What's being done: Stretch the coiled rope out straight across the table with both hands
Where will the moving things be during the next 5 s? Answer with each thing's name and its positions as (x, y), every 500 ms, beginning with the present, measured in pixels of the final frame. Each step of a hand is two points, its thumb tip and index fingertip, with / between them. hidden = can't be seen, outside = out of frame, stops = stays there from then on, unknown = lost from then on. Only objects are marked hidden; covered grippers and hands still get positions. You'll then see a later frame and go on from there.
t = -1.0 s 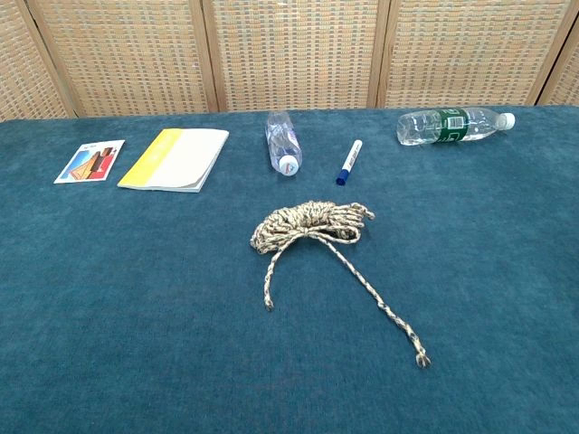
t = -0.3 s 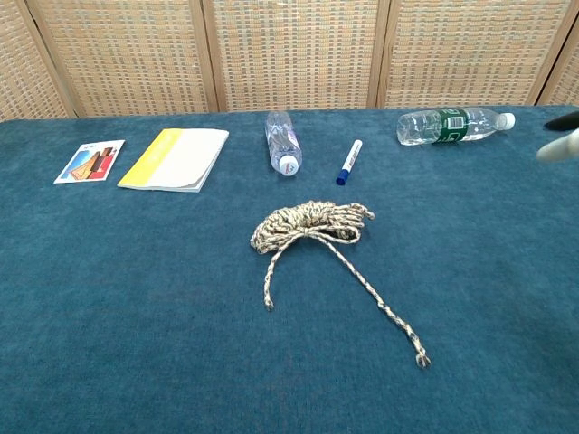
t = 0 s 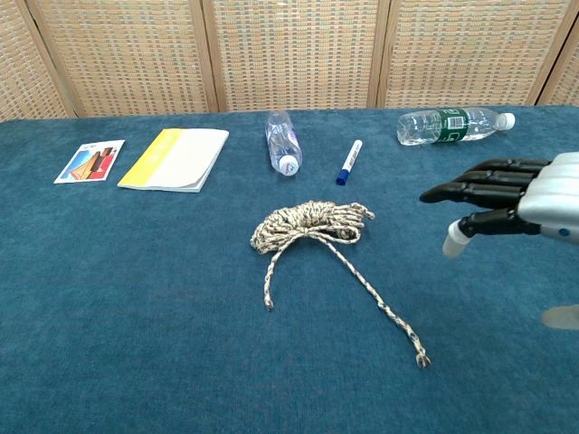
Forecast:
right robot hand: (544, 317)/(449, 254) (457, 331)/(400, 301) (394, 325)/(375, 332) (414, 318)/(401, 324) (432, 279)/(421, 285) (426, 263)/(413, 260) (416, 282)/(404, 268) (410, 287)/(404, 277) (407, 289)/(402, 280) (402, 285)/(401, 280) (404, 279)/(403, 275)

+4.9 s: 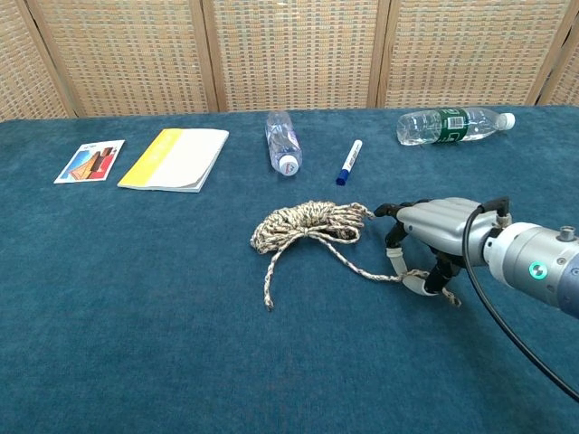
coiled beige speckled rope: (318, 231) (318, 231) (318, 231) (318, 231) (318, 231) (318, 231) (318, 231) (318, 231) (317, 231) (316, 227) (301, 219)
left robot hand: outside (10, 277)/(78, 173) (140, 278)/(184, 225) (231, 278)/(256, 259) (252, 286)/(271, 273) (258, 291)/(275, 280) (263, 289)/(274, 283) (264, 287)/(268, 284) (247, 274)/(250, 271) (175, 222)/(178, 217) (97, 197)/(99, 192)
right robot hand: (404, 279)/(403, 275) (404, 279)/(404, 274) (403, 280)/(402, 275) (401, 278)/(400, 274) (400, 279)/(398, 274) (401, 280)/(399, 276) (401, 280)/(399, 276) (401, 280)/(400, 276) (410, 273)/(409, 268) (453, 235)/(452, 230) (512, 210)/(510, 205)

